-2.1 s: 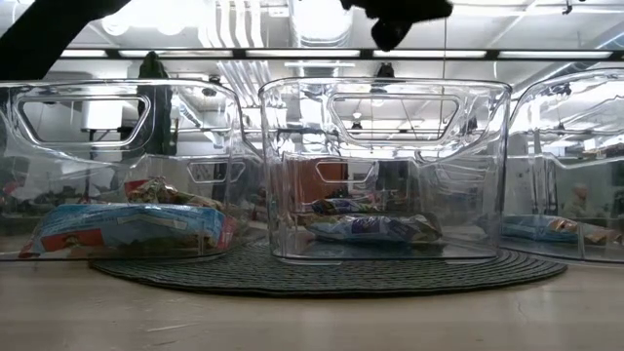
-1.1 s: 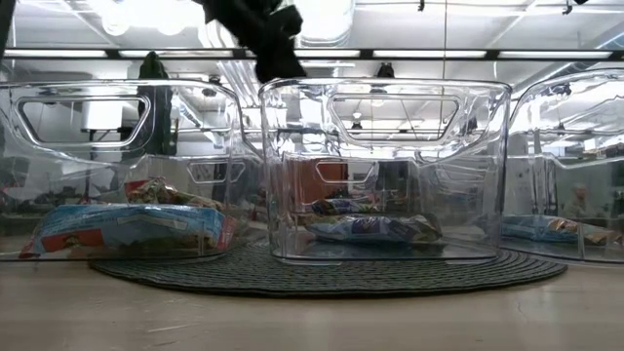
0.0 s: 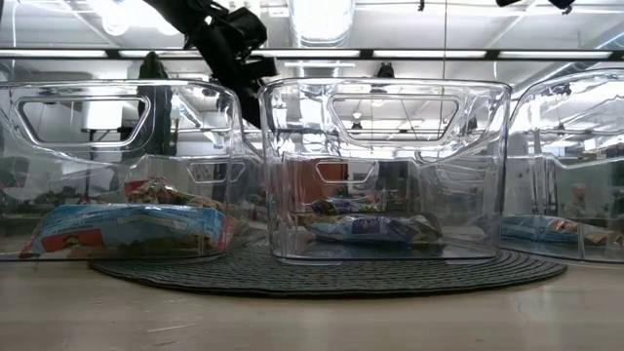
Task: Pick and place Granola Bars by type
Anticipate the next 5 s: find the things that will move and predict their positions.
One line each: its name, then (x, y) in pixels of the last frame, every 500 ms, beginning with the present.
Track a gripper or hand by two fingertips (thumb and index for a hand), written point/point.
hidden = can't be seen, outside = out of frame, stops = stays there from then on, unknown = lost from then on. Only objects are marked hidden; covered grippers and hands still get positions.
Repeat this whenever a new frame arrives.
robot's left gripper: (270, 129)/(270, 129) (249, 134)/(249, 134) (237, 121)/(237, 121) (231, 91)/(231, 91) (225, 67)/(225, 67) stops
robot's right gripper: (497, 4)/(497, 4) (495, 6)/(495, 6) (492, 9)/(492, 9) (441, 11)/(441, 11) (356, 38)/(356, 38) (321, 67)/(321, 67) (289, 94)/(289, 94) (282, 144)/(289, 150) (274, 158)/(289, 168) (272, 183)/(288, 190) (266, 197)/(281, 203)

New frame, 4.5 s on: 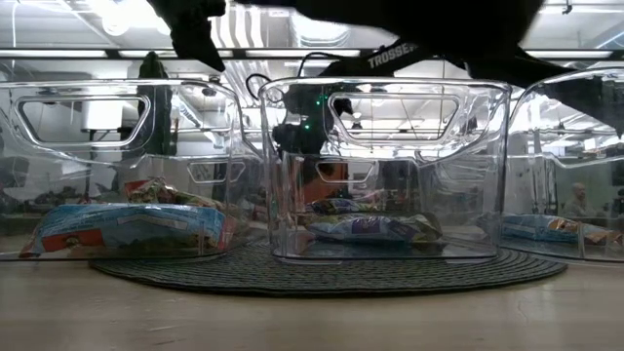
human hand: outside outside (556, 185)/(622, 166) (550, 174)/(622, 160) (540, 187)/(622, 173) (529, 221)/(622, 201) (519, 256)/(622, 228) (497, 229)/(621, 210) (470, 193)/(617, 179) (435, 207)/(611, 179) (397, 289)/(608, 275)
robot's left gripper: (224, 69)/(224, 69) (224, 69)/(224, 69) (223, 82)/(223, 82) (230, 80)/(230, 80) stops
robot's right gripper: (272, 183)/(288, 190) (266, 197)/(281, 203) (268, 214)/(283, 221) (267, 214)/(282, 220) (264, 215)/(280, 219) (265, 219)/(282, 222) (267, 221)/(281, 223) (268, 221)/(279, 223) (267, 218)/(279, 220) stops

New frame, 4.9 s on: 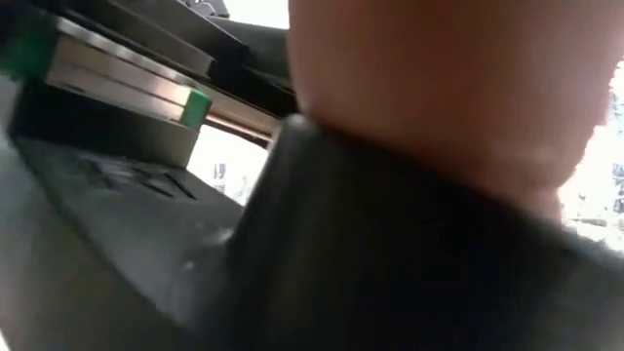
human hand: (419, 292)/(619, 273) (308, 275)/(562, 282) (198, 257)/(504, 291) (181, 183)/(426, 205) (258, 83)/(409, 93) (367, 27)/(458, 36) (406, 57)/(493, 64) (446, 87)/(529, 92) (524, 206)/(606, 191) (526, 257)/(622, 238) (509, 285)/(622, 265)
robot's left gripper: (230, 80)/(230, 80) (230, 80)/(230, 80) (230, 80)/(230, 80) (228, 81)/(228, 81) (228, 81)/(228, 81) (228, 81)/(228, 81) (228, 81)/(228, 81) (225, 89)/(225, 89) stops
robot's right gripper: (265, 218)/(276, 219) (262, 216)/(266, 217) (261, 215)/(263, 215) (264, 208)/(264, 208) (269, 198)/(269, 198) (276, 191)/(276, 191) (274, 192)/(282, 196) (272, 194)/(285, 198) (274, 218)/(286, 221) (270, 217)/(281, 220) (268, 218)/(278, 222)

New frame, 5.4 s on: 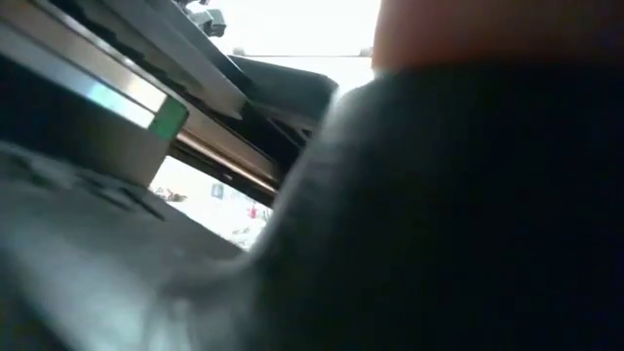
human hand: (478, 253)/(622, 234) (485, 247)/(622, 234) (447, 179)/(612, 181) (419, 142)/(599, 152) outside outside outside outside outside outside outside
robot's left gripper: (224, 91)/(224, 91) (223, 91)/(223, 91) (224, 91)/(224, 91) (224, 91)/(224, 91) (229, 88)/(229, 88) (236, 74)/(236, 73) (237, 89)/(241, 81) (252, 97)/(251, 94) (265, 86)/(265, 86) (243, 58)/(247, 58) (233, 42)/(238, 40)
robot's right gripper: (268, 217)/(273, 220) (271, 217)/(277, 220) (270, 215)/(276, 218) (268, 212)/(271, 214) (277, 194)/(285, 200) (280, 129)/(288, 139) (311, 19)/(316, 34) outside outside/(365, 3) (335, 21)/(339, 37) (283, 57)/(293, 76)

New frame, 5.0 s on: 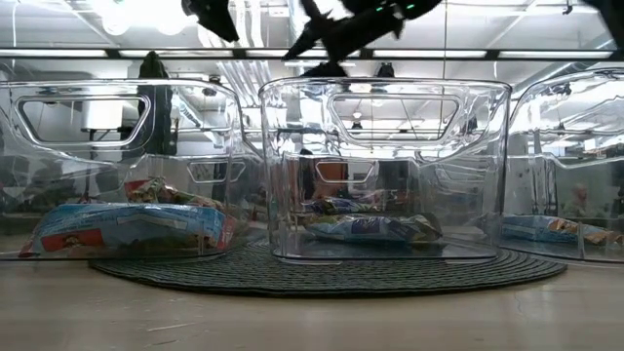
robot's left gripper: (233, 42)/(238, 40) (221, 36)/(226, 34) stops
robot's right gripper: (283, 57)/(293, 76) (246, 135)/(263, 149) (245, 170)/(265, 182) (238, 189)/(259, 200) (239, 189)/(260, 199) (223, 179)/(243, 192) (186, 138)/(206, 158) (200, 172)/(219, 188) (230, 176)/(250, 189) (237, 191)/(258, 202) (226, 183)/(246, 196)

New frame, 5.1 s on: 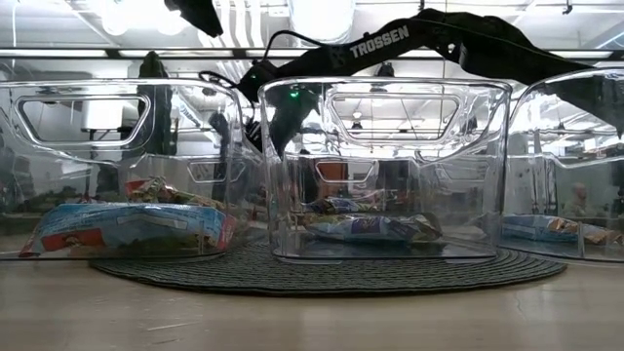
robot's right gripper: (219, 181)/(240, 195) (216, 189)/(237, 203) (212, 190)/(232, 206) (217, 195)/(237, 210) (224, 193)/(245, 206) (229, 198)/(250, 209) (224, 190)/(245, 203) (199, 205)/(220, 222) (200, 181)/(219, 198) (242, 188)/(263, 198) (246, 194)/(267, 203)

